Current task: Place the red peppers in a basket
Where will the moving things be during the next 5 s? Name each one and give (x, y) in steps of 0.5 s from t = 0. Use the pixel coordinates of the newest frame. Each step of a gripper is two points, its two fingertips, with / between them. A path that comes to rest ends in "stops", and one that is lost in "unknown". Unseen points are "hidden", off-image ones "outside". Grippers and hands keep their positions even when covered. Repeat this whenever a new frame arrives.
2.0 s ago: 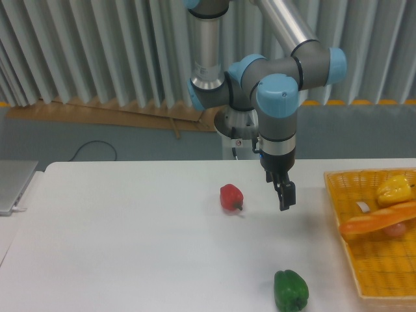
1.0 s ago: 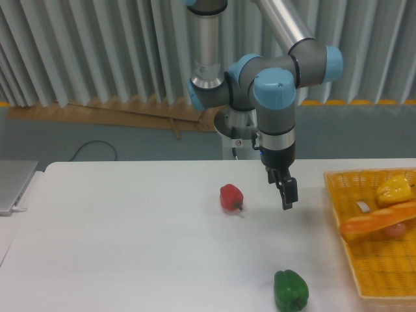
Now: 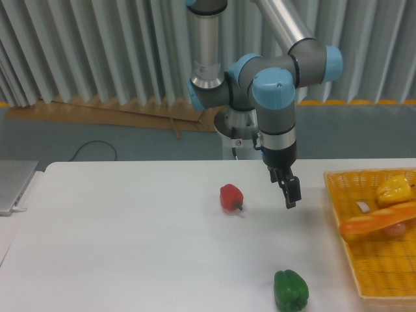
gripper: (291, 206)/(277, 182) (291, 206)/(276, 183) (293, 205)/(271, 185) (291, 197)/(260, 185) (289, 196)/(257, 189) (267, 188)/(235, 184) (263, 188)/(232, 185) (262, 191)/(231, 189) (263, 195)/(233, 192) (254, 199)/(224, 197) (253, 199)/(224, 198)

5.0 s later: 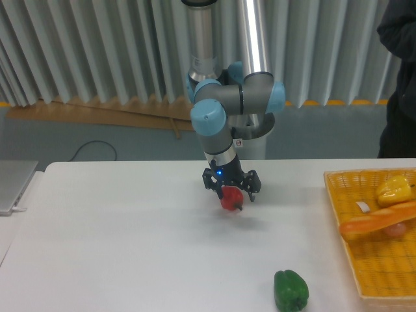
gripper: (253, 199)/(224, 198) (255, 199)/(226, 197) (258, 198)/(230, 196) (257, 194)/(227, 195) (252, 191)/(222, 194) (252, 198)/(222, 195) (257, 191)/(237, 174) (240, 206)/(231, 182) (236, 211)/(232, 185) (243, 206)/(240, 180) (242, 199)/(238, 173)

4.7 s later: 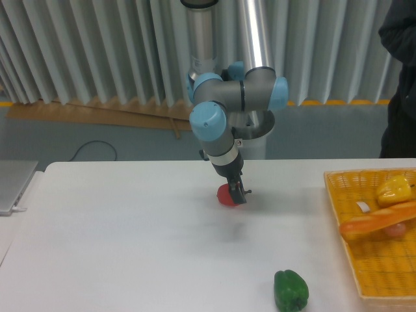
red bell pepper: (231, 194) (231, 194) (231, 194) (231, 195) (231, 197) (231, 198) (231, 199) (231, 200) (232, 200) (243, 199) (257, 199)
gripper: (244, 202)/(240, 176) (241, 199)/(238, 174) (242, 203)/(238, 178) (242, 204)/(237, 179) (243, 210)/(238, 184) (244, 210)/(239, 185) (241, 212)/(234, 187) (242, 212)/(237, 192) (243, 212)/(237, 192) (252, 211)/(246, 192) (277, 207)/(266, 189)

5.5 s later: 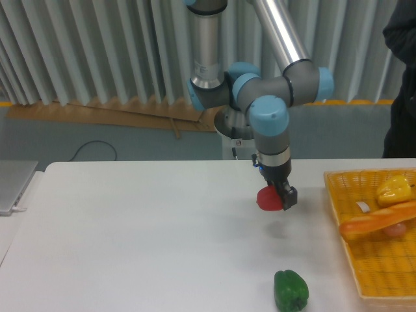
red bell pepper: (271, 198) (295, 189) (319, 180) (337, 178) (345, 184) (354, 190) (360, 202) (360, 209) stops
gripper: (286, 207)/(273, 190) (307, 198)/(291, 182) (339, 185)/(320, 171) (354, 185)/(334, 170) (363, 190)/(343, 175) (369, 197)/(349, 182) (379, 195)/(354, 176) (368, 198)/(343, 177) (329, 209)/(309, 187) (288, 204)/(273, 181) (279, 186)/(267, 162)

